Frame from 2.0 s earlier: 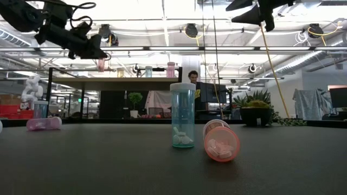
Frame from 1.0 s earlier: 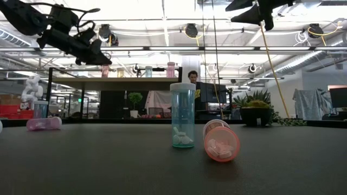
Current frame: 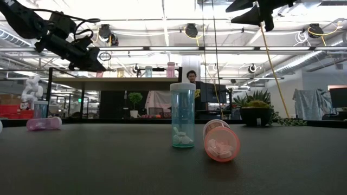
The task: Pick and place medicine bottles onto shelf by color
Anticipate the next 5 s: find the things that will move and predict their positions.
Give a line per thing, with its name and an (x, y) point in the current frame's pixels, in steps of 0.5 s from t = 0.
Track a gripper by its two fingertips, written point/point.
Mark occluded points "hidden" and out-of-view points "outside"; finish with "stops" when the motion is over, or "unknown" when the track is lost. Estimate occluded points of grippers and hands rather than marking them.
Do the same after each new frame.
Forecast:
left gripper: (106, 70)/(102, 69) (106, 72)/(101, 70) (103, 52)/(104, 48) (101, 32)/(106, 26) (99, 12)/(108, 4) outside outside outside (68, 21)/(64, 15) (45, 36)/(41, 11) outside
right gripper: (230, 22)/(225, 11) (230, 22)/(225, 11) (231, 18)/(226, 8) (231, 14)/(227, 4) (231, 10)/(228, 0) (243, 7)/(243, 0) (258, 11)/(260, 2) (275, 34)/(278, 10) (237, 36)/(234, 9) (190, 12)/(191, 0) outside

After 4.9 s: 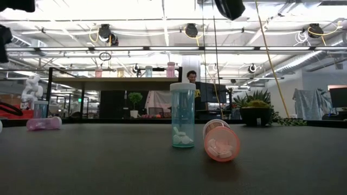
left gripper: outside outside outside outside outside outside outside outside outside (41, 73)/(48, 67) (41, 85)/(50, 80)
right gripper: outside (141, 1)/(146, 0) (180, 3)/(176, 0) (195, 13)/(188, 0) (188, 25)/(181, 2) (184, 32)/(177, 2) (183, 29)/(176, 0) (176, 19)/(172, 0) (169, 14)/(166, 0) (166, 18)/(164, 0) (166, 14)/(163, 0)

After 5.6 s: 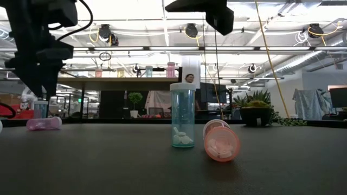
blue pill bottle: (40, 114) (40, 114) (40, 114) (40, 105) (59, 68) (91, 52) (110, 57) (130, 62) (143, 66) (146, 68) (148, 69)
left gripper: (41, 99)/(53, 97) (41, 102)/(49, 103) (40, 103)/(46, 105) (38, 93)/(44, 96) (56, 56)/(62, 59) (88, 41)/(93, 43) (108, 47)/(113, 50) (128, 54)/(133, 56) (141, 59)/(146, 60) (144, 61)/(149, 62) (145, 62)/(150, 63)
right gripper: (165, 9)/(163, 0) outside outside outside outside outside outside outside (237, 19)/(235, 1) (237, 19)/(236, 1) (239, 16)/(237, 1)

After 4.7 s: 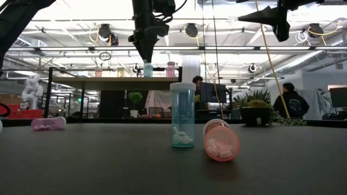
left gripper: (145, 62)/(150, 63) (144, 62)/(151, 63) (144, 63)/(152, 63) (145, 63)/(153, 63) (146, 64)/(154, 62) (145, 65)/(154, 64) (143, 67)/(151, 66) (142, 69)/(149, 68) (143, 71)/(149, 69) (146, 73)/(151, 70) (146, 73)/(153, 73)
right gripper: (237, 19)/(236, 2) (240, 14)/(239, 1) (243, 10)/(241, 0) (245, 7)/(243, 0) (247, 4)/(246, 0) (248, 2)/(247, 0) (249, 1)/(248, 0) (250, 0)/(249, 0) outside outside outside

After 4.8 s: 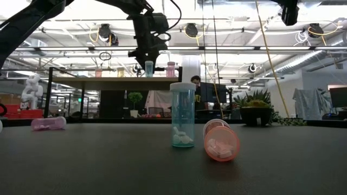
left gripper: (146, 73)/(153, 73) (146, 73)/(153, 74) (143, 65)/(151, 65) (140, 49)/(150, 45) (135, 55)/(145, 52) (134, 61)/(144, 58) (137, 64)/(147, 61) (141, 68)/(150, 64) (143, 69)/(151, 66) (144, 67)/(152, 66) (145, 66)/(152, 66)

